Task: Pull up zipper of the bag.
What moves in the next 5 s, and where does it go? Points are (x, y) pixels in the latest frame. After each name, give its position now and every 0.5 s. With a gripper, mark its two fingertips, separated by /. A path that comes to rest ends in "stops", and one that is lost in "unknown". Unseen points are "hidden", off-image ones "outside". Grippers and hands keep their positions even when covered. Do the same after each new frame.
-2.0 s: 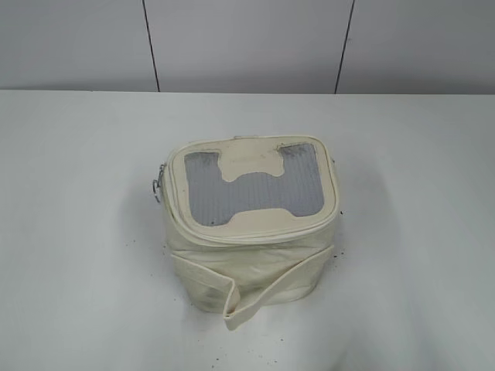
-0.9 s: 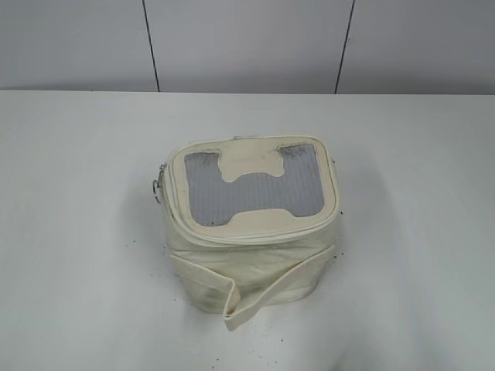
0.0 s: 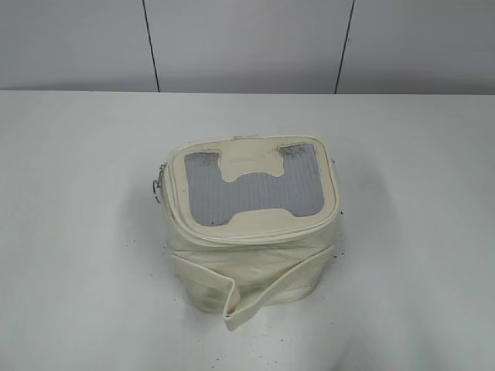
metal ring zipper pull: (158, 185) (158, 185) (158, 185) (158, 185) (158, 185) (158, 185) (156, 185) (156, 185) (155, 184) (152, 181) (150, 179)
robot's left gripper: outside outside (22, 181)/(42, 184) (60, 179)/(78, 181) (81, 181)/(95, 185) (91, 194)/(107, 197) (95, 184)/(112, 188) (106, 162)/(122, 169) (114, 170)/(131, 179) (111, 187)/(127, 201) (126, 173)/(142, 203)
robot's right gripper: outside outside (481, 164)/outside (307, 110)/(330, 89) (196, 109)/(213, 92) (180, 125)/(196, 111) (182, 137)/(196, 126) (192, 119)/(209, 109) (186, 137)/(207, 124) (189, 147)/(197, 142) (193, 146)/(194, 144)

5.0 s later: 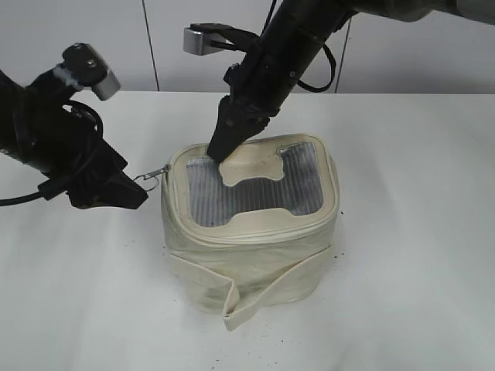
cream fabric bag with mesh lid: (251, 223) (251, 223) (251, 220) (252, 216) (252, 212) (252, 211) (251, 213) stops
metal ring zipper pull: (150, 179) (152, 176) (179, 193) (220, 223) (260, 249) (284, 244) hidden (261, 252) stops
robot's left gripper: (129, 173)/(145, 203) (147, 174)/(160, 200) (149, 195)/(149, 195) (153, 263)/(153, 263) (266, 281)/(266, 281) (293, 274)/(293, 274) (261, 256)/(281, 277) (214, 132)/(240, 149) (244, 112)/(269, 124) (267, 140)/(288, 151) (273, 156)/(276, 157)
robot's right gripper: (193, 145)/(194, 144) (193, 145)/(194, 144) (192, 140)/(193, 139) (192, 130)/(193, 129) (192, 129)/(193, 128) (192, 128)/(194, 128) (184, 117)/(207, 112) (254, 64)/(284, 61) (333, 107)/(365, 106) (363, 182)/(394, 179) (331, 178)/(353, 170)

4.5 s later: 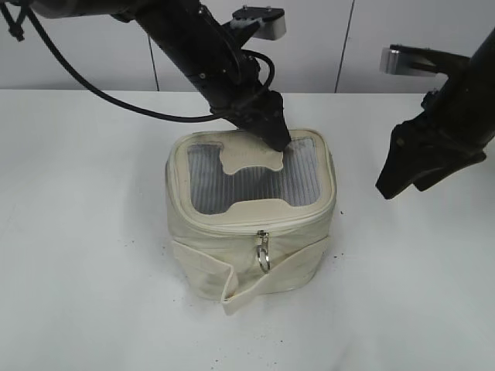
robot's left gripper: (267, 139)/(288, 150) (273, 156)/(276, 157) stops
robot's right gripper: (365, 181)/(396, 179) (332, 178)/(354, 170) (307, 183)/(324, 176) (313, 179)/(313, 179) (334, 176)/(334, 176) (332, 191)/(332, 191) (340, 191)/(345, 189) (336, 192)/(351, 184) (317, 192)/(333, 183) (313, 181)/(314, 181) (340, 183)/(340, 183)

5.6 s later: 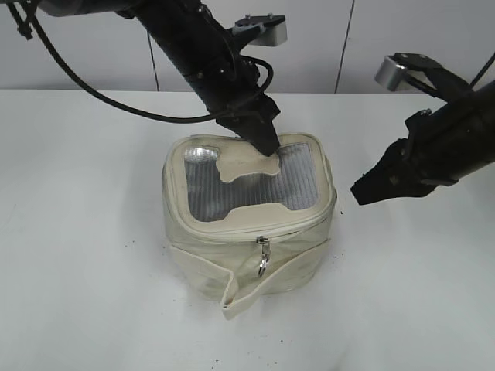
metal ring zipper pull: (263, 257) (263, 257) (264, 257) (263, 257) (261, 257) (263, 256) (264, 257) (264, 257) (264, 257) (255, 259) (245, 260)
metal ring zipper pull: hidden hidden hidden hidden hidden hidden (333, 185) (339, 196) (350, 217) (308, 238) (261, 259)
robot's right gripper: (347, 183)/(347, 183) (355, 182)/(366, 178) (340, 180)/(360, 169) (332, 185)/(351, 170) (313, 200)/(330, 180) (307, 178)/(307, 178) (326, 192)/(326, 192) (339, 193)/(339, 193) (350, 221)/(350, 221) (264, 257)/(264, 257) (217, 261)/(222, 257)

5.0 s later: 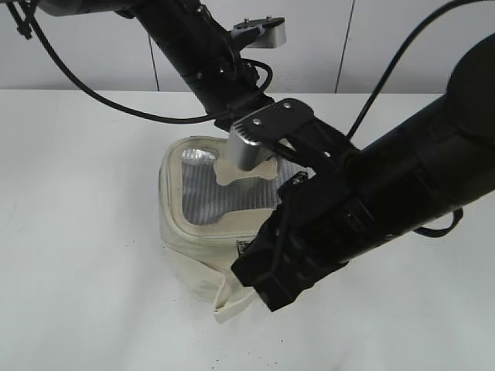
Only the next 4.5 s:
metal ring zipper pull: (258, 260) (261, 270) stops
robot's left gripper: (271, 160)/(273, 161) (235, 122)/(248, 130) (150, 12)/(174, 23) outside/(11, 109) outside stops
robot's right gripper: (221, 259)/(228, 252) (279, 224)/(328, 197) (407, 242)/(464, 208) outside outside outside outside outside outside outside

